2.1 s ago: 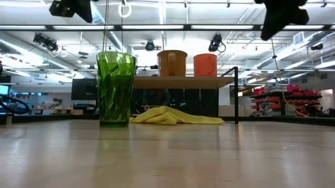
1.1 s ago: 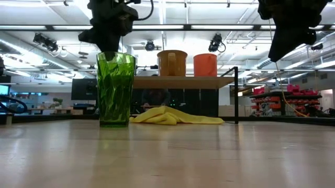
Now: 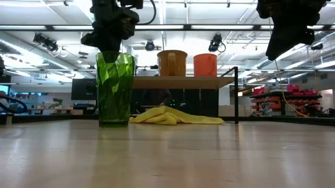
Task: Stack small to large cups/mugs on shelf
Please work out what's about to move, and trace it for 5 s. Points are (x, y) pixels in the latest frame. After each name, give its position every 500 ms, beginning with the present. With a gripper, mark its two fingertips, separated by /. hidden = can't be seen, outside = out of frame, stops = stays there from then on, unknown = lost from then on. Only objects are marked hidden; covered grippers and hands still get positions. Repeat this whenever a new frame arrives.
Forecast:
tall green textured glass: (115, 89) (115, 89) (115, 89) (118, 79) (123, 66) (127, 54) (131, 53) (135, 53) (139, 53) stops
robot's left gripper: (111, 68)/(116, 66) (109, 67)/(114, 65) (107, 71)/(112, 69) (109, 75)/(113, 74) (112, 74)/(112, 74) (118, 47)/(118, 46) (121, 28)/(122, 28) (131, 41)/(131, 41) (127, 45)/(128, 45) stops
robot's right gripper: (269, 56)/(272, 60) (269, 56)/(272, 60) (269, 56)/(271, 60) (268, 56)/(270, 59) (268, 56)/(270, 59) (269, 53)/(272, 57) (277, 43)/(278, 51) (270, 47)/(272, 55) stops

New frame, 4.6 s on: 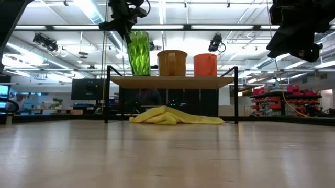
robot's left gripper: (127, 47)/(127, 47) (127, 48)/(128, 47) (126, 48)/(128, 47) (124, 44)/(128, 42) (117, 27)/(122, 24) outside outside outside outside outside outside
robot's right gripper: (269, 50)/(270, 57) (269, 50)/(270, 56) (269, 50)/(270, 56) (269, 50)/(270, 56) (269, 50)/(270, 56) outside outside outside outside outside outside

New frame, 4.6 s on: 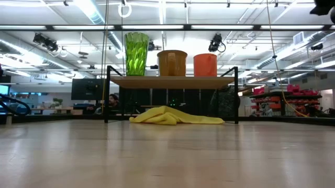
robot's left gripper: outside outside outside outside outside (80, 15)/(74, 5) (76, 56)/(72, 47) stops
robot's right gripper: outside outside outside outside outside outside (282, 12)/(274, 20) (281, 15)/(274, 24) stops

